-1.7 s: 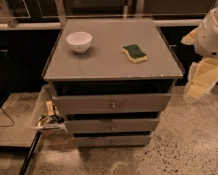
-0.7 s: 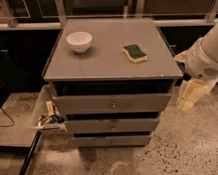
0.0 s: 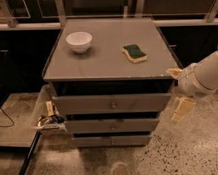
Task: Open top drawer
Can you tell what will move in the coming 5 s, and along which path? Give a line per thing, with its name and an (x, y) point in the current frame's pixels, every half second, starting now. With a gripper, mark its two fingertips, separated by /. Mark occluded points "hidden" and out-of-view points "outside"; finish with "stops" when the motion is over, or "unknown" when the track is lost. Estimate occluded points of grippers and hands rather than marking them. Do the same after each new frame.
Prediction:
robot gripper: (166, 71)/(174, 121) (163, 74)/(171, 123) (156, 80)/(165, 128) (147, 88)/(156, 135) (143, 90)/(151, 135) (140, 87)/(148, 130) (138, 86)/(145, 125) (137, 86)/(144, 123) (137, 88)/(142, 120) (136, 91)/(140, 115) (137, 94)/(137, 106)

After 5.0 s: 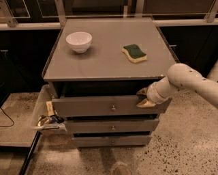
gray top drawer: (112, 98) (112, 100) (112, 101) (112, 102) (112, 104) (113, 107) (113, 108) (113, 108) (113, 107) (113, 108) (113, 112)
robot gripper: (137, 94)/(137, 106) (137, 94)/(140, 113) (138, 95)/(143, 120) (139, 97)/(144, 123) (142, 101)/(143, 116) (143, 106)/(144, 119) (143, 107)/(145, 120) (143, 107)/(144, 120) (145, 104)/(150, 128) (148, 104)/(154, 134) (152, 114)/(155, 133)

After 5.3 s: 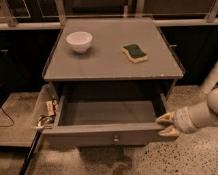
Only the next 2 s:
robot gripper: (156, 121)/(158, 133) (158, 113)/(169, 150) (158, 106)/(173, 153) (157, 100)/(173, 150) (155, 95)/(172, 148)

